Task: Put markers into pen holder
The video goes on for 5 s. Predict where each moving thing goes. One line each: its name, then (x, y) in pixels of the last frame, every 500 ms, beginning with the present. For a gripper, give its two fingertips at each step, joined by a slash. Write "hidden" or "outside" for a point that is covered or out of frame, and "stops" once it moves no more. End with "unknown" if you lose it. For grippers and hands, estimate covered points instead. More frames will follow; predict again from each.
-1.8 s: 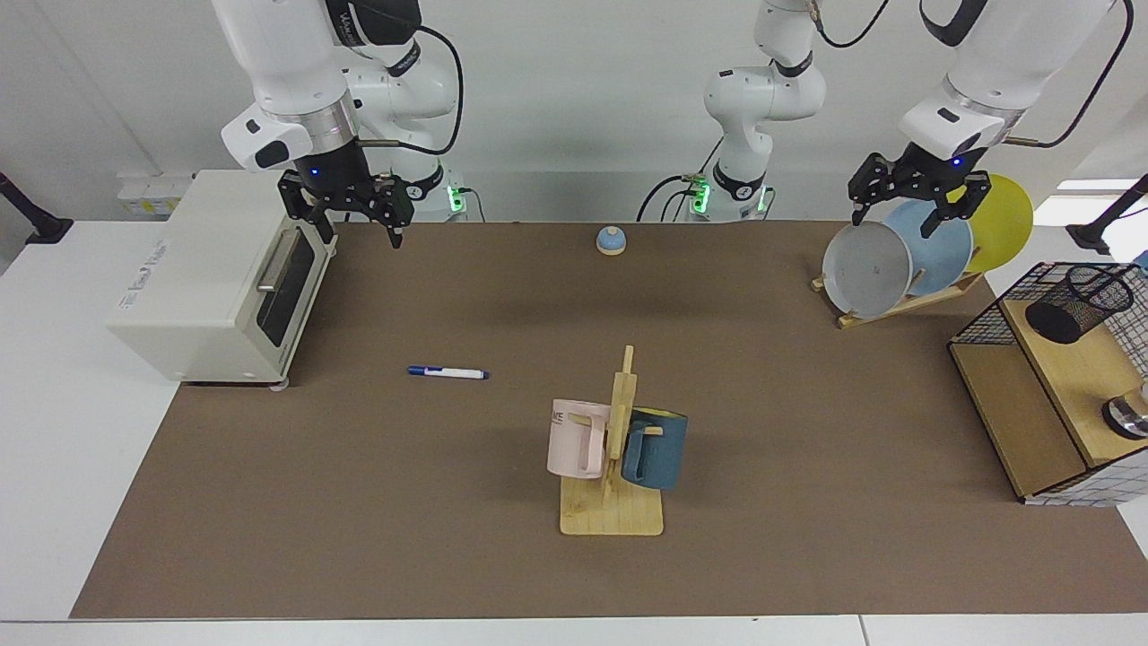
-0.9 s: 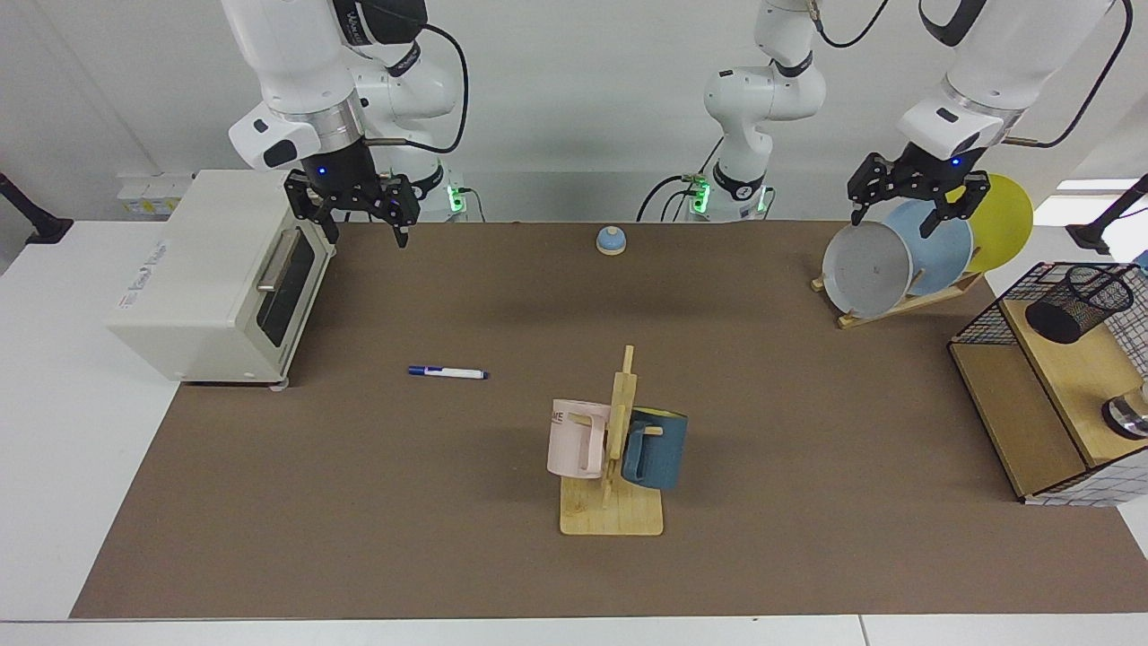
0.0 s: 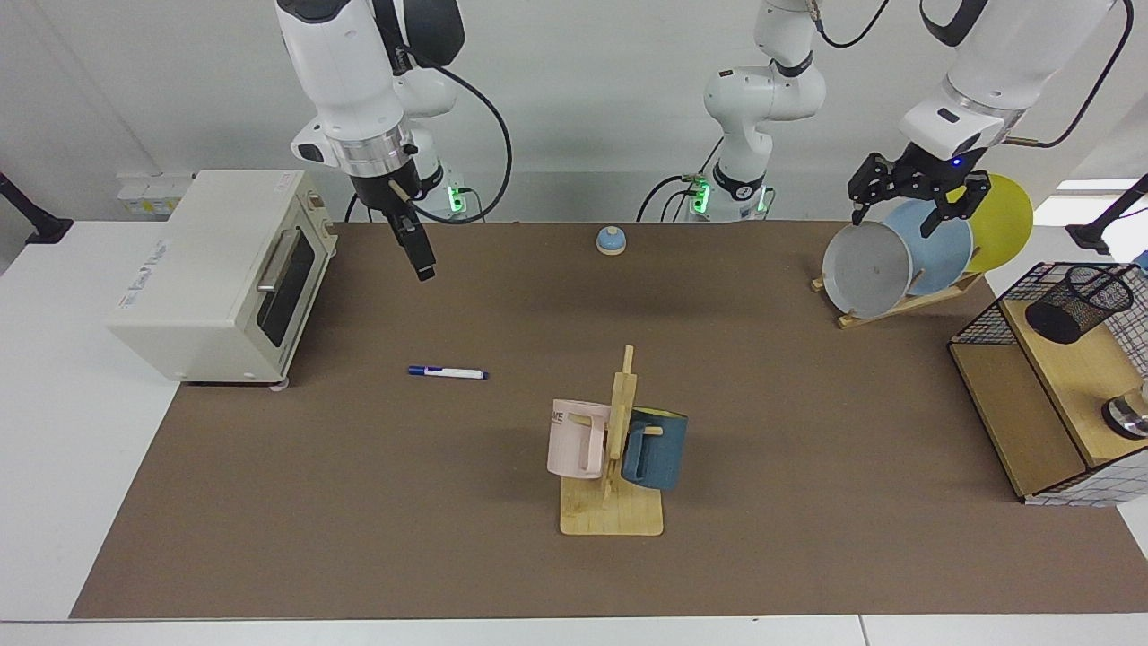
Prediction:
white marker with blue cap: (448, 373) (448, 373) (448, 373) (448, 373) (448, 373) (447, 369) (444, 349) (460, 287) (525, 240) (587, 215) (623, 216)
robot's left gripper: (857, 222)/(922, 233) (858, 220)/(922, 231) (857, 219)/(921, 230) (857, 219)/(921, 230) (855, 219)/(919, 230) (855, 219)/(919, 230) (853, 219)/(917, 230) (850, 219)/(913, 230) (814, 212)/(875, 236) (764, 201)/(804, 243) (698, 194)/(723, 235)
robot's right gripper: (406, 239)/(427, 277) (430, 285)/(431, 328) (441, 317)/(439, 358) (443, 342)/(436, 381) (444, 351)/(439, 382) (440, 366)/(439, 373) (437, 352)/(436, 359) (449, 288)/(449, 295) (525, 229)/(525, 235) (581, 212)/(582, 219) (615, 214)/(617, 220)

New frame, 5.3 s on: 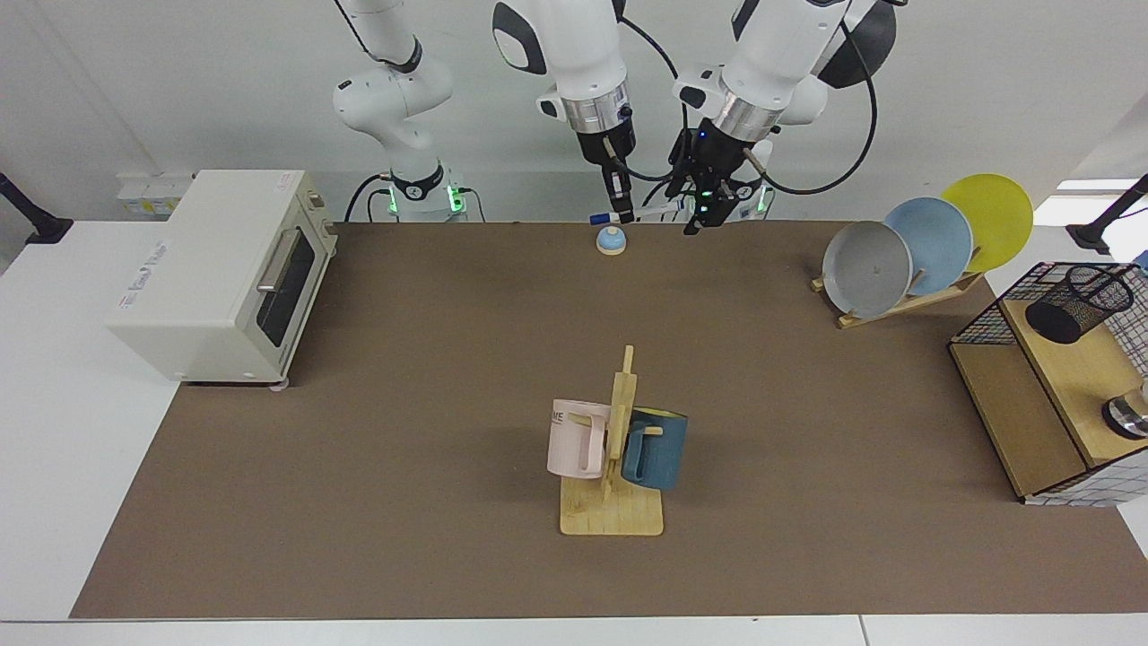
white marker with blue cap: (635, 215) (645, 217) (646, 217) (646, 221) (646, 221) (644, 224) (653, 231) (680, 244) (780, 265) (901, 261) (1025, 238)
robot's left gripper: (668, 198)/(686, 233) (653, 206)/(664, 232) (651, 212)/(660, 232) (651, 214)/(659, 231) (655, 222)/(659, 230) (655, 222)/(658, 230) (657, 222)/(661, 231) (686, 235)/(692, 243) (791, 255)/(799, 261) (924, 244)/(934, 250) (1070, 208)/(1081, 214)
robot's right gripper: (627, 214)/(628, 221) (637, 214)/(638, 221) (637, 216)/(638, 223) (638, 222)/(639, 228) (639, 224)/(640, 230) (638, 224)/(639, 233) (595, 221)/(611, 256) (509, 223)/(549, 247) (430, 246)/(482, 256) (373, 261)/(430, 264) (361, 259)/(421, 258)

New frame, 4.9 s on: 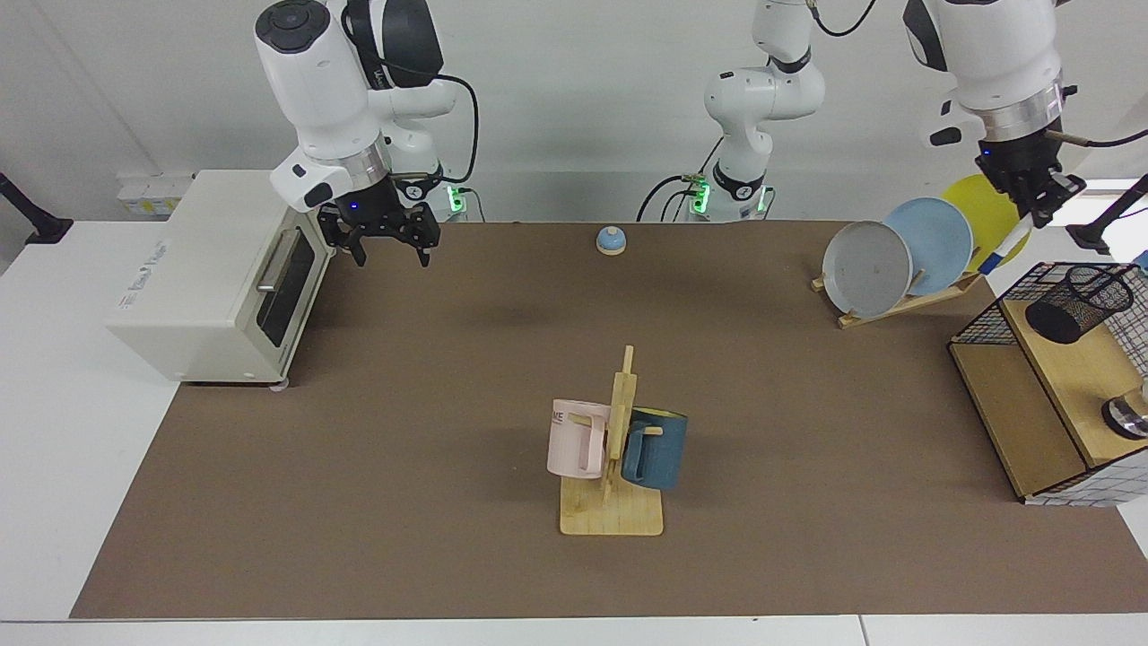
white marker with blue cap: (1010, 242) (1109, 213) (1139, 227) (1144, 244) (1144, 245) (1141, 260) (1120, 274) (1099, 287) (1089, 296) stops
robot's left gripper: (1046, 215)/(1058, 221) (1146, 186)/outside outside outside outside outside outside (1128, 263)/(1135, 273) (1112, 275)/(1118, 284) (1106, 278)/(1111, 287) (1104, 279)/(1110, 289)
robot's right gripper: (364, 262)/(423, 261) (335, 253)/(398, 253) (332, 259)/(395, 259) (321, 260)/(385, 262) stops

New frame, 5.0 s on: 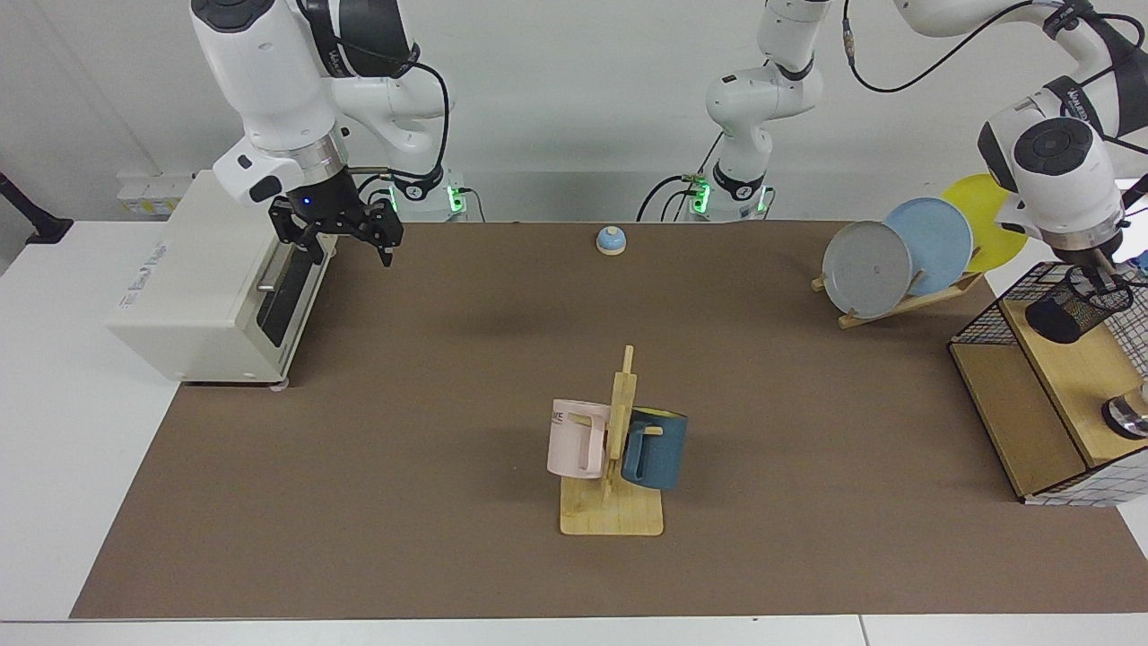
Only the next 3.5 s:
robot's left gripper: (1104, 279)/(1110, 289) (1103, 265)/(1125, 298) (1132, 246)/outside (1065, 215)/(1119, 253) (943, 205)/(1009, 231) (873, 207)/(938, 224) (846, 214)/(912, 228) (840, 213)/(907, 227)

